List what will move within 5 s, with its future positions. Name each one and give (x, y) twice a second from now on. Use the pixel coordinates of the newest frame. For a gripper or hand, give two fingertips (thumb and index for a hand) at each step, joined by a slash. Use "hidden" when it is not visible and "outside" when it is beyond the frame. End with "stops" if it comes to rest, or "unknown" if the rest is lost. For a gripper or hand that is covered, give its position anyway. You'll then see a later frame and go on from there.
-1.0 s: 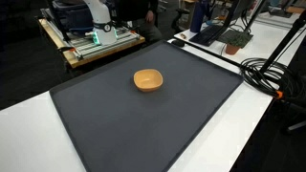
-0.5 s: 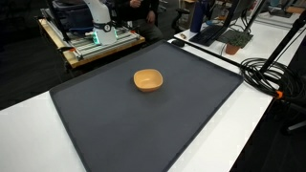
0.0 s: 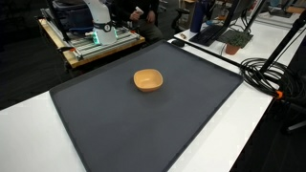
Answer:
tan wooden bowl: (148, 80) (148, 80) (148, 80) (148, 80) (148, 80) (148, 80) (148, 80) (148, 80) (149, 79) (150, 77) (152, 74)
human hand on the left: (138, 12)/(139, 16) (140, 4)/(141, 7) (140, 0)/(141, 4) (139, 10)/(141, 13) outside (137, 11)/(137, 14) (141, 17)/(141, 19) outside outside outside outside
gripper: outside (145, 14)/(155, 15) (145, 17)/(155, 18) (145, 34)/(154, 35) (142, 45)/(149, 49) (141, 57)/(148, 59) (144, 60)/(149, 62) (150, 70)/(153, 70) (154, 74)/(155, 74) (154, 74)/(155, 74) (157, 70)/(157, 70)

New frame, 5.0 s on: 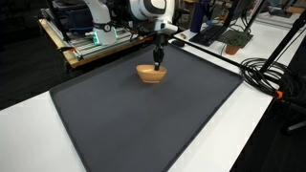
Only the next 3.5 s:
tan wooden bowl: (152, 74) (150, 71) (151, 72) (151, 72) (151, 72) (150, 74) (149, 77) (147, 79)

